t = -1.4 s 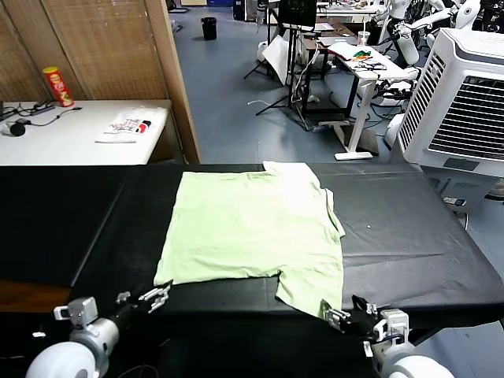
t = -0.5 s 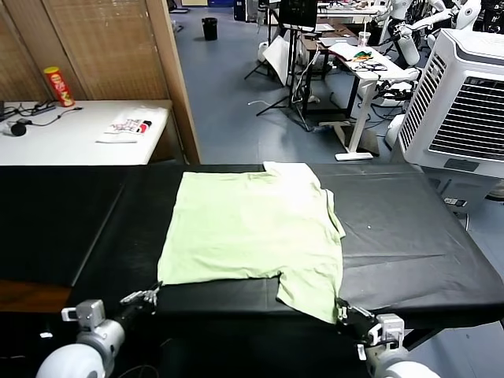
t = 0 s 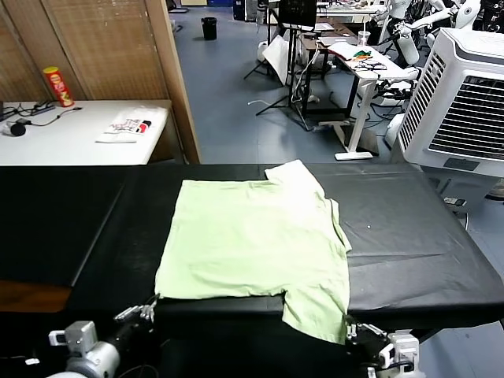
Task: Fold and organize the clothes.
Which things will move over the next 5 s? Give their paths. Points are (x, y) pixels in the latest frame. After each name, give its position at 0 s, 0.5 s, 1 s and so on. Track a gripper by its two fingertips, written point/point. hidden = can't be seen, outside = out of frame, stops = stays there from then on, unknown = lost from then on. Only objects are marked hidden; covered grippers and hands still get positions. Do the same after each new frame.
light green polo shirt: (258, 245) (256, 235) (254, 226) (252, 218) (252, 217) (252, 217) (253, 221) (254, 232) (254, 248) (252, 254) (252, 254)
robot's left gripper: (161, 293)/(163, 293) (157, 260)/(159, 259) (159, 239)/(162, 239) (159, 239)/(161, 239) (149, 237)/(169, 236) (150, 254)/(178, 252) (160, 255)/(169, 254) (158, 267)/(160, 267) (152, 297)/(154, 297) (132, 301)/(159, 303) (140, 239)/(170, 239)
robot's right gripper: (345, 301)/(342, 302) (340, 242)/(337, 242) (332, 227)/(330, 227) (328, 220)/(325, 220) (347, 231)/(320, 237) (339, 251)/(319, 256) (333, 256)/(331, 257) (346, 278)/(344, 278) (349, 297)/(343, 298) (365, 281)/(332, 290) (352, 205)/(324, 210)

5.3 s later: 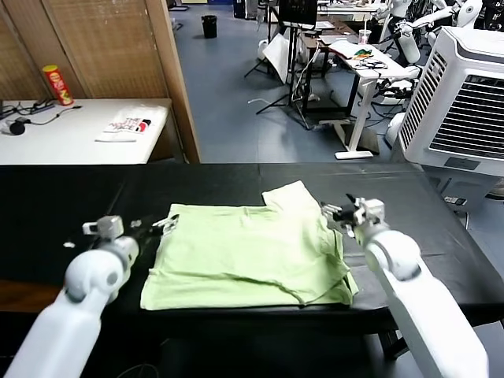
light green polo shirt: (252, 254) (252, 254) (252, 254) (252, 254) (252, 253) (250, 258) (250, 264) (249, 269) (249, 273) stops
robot's left gripper: (157, 218)/(183, 216) (165, 207)/(189, 204) (170, 209)/(186, 207) (179, 208)/(181, 207) (174, 202)/(176, 202) (166, 219)/(168, 220) (156, 236)/(159, 236) (151, 257)/(153, 257) (151, 271)/(154, 271) (137, 259)/(166, 259) (147, 251)/(174, 248)
robot's right gripper: (340, 186)/(314, 190) (320, 186)/(297, 189) (308, 192)/(297, 193) (305, 192)/(303, 192) (318, 187)/(316, 187) (334, 211)/(332, 211) (331, 240)/(329, 241) (334, 252)/(332, 252) (336, 256)/(329, 259) (349, 232)/(322, 239) (326, 228)/(307, 231)

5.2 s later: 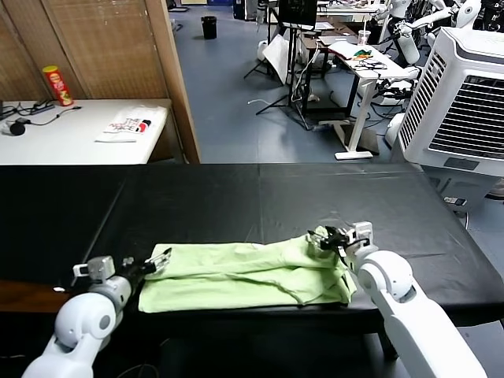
light green polo shirt: (249, 273) (248, 270) (248, 268) (248, 268) (248, 268) (248, 268) (250, 267) (232, 264) (214, 261) (203, 259) (209, 259)
robot's left gripper: (148, 253)/(174, 250) (161, 250)/(163, 249) (160, 244)/(164, 244) (139, 245)/(167, 241) (141, 267)/(170, 260) (147, 276)/(172, 268) (161, 272)/(164, 271) (111, 256)/(115, 256) (101, 242)/(105, 243) (193, 244)/(196, 243) (226, 239)/(229, 239)
robot's right gripper: (325, 228)/(309, 231) (323, 231)/(320, 231) (326, 225)/(318, 225) (343, 226)/(316, 231) (339, 226)/(312, 232) (337, 226)/(310, 232) (339, 223)/(312, 230) (344, 223)/(316, 228) (345, 229)/(317, 234) (350, 235)/(321, 239) (344, 238)/(316, 243)

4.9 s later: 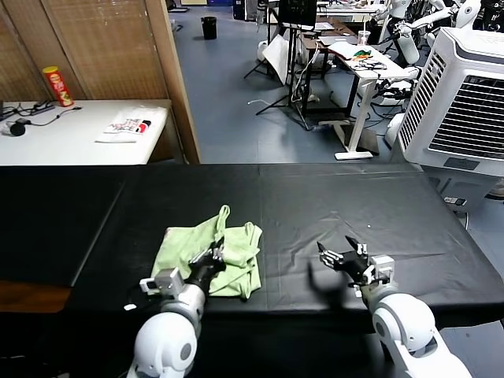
light green polo shirt: (208, 259) (214, 259) (215, 260) (215, 260) (216, 261) (216, 261) (219, 260) (214, 259) (184, 257) (157, 251) (141, 243)
robot's left gripper: (223, 240)/(226, 239) (235, 241)/(238, 241) (231, 239)/(257, 234) (171, 247)/(200, 242) (156, 251)/(182, 242) (162, 257)/(182, 244) (166, 259)/(183, 246) (174, 252)/(176, 250) (145, 246)/(148, 246) (84, 229)/(88, 228) (78, 210)/(82, 210)
robot's right gripper: (345, 238)/(317, 242) (342, 238)/(315, 243) (319, 234)/(292, 242) (269, 230)/(244, 244) (270, 226)/(245, 239) (278, 216)/(251, 229) (276, 217)/(249, 230) (281, 219)/(254, 231) (293, 225)/(265, 235) stops

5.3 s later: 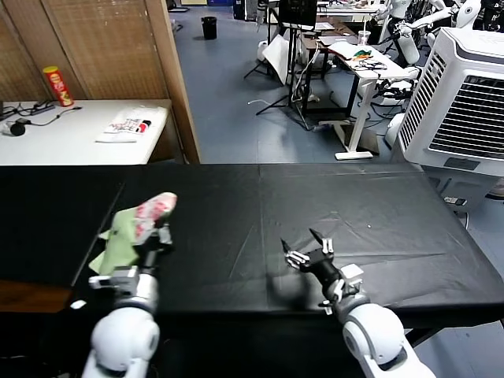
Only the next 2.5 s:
light green polo shirt: (131, 239) (166, 245) (194, 250) (198, 250) (234, 258) (259, 258)
robot's left gripper: (149, 214)/(153, 214) (222, 221)/(231, 221) (201, 221)/(234, 223) (174, 230)/(207, 229) (166, 237)/(199, 235) (169, 242)/(200, 241)
robot's right gripper: (306, 230)/(278, 239) (315, 235)/(286, 244) (278, 246)/(252, 252) (244, 254)/(234, 256) (271, 264)/(269, 264) (313, 255)/(308, 256)

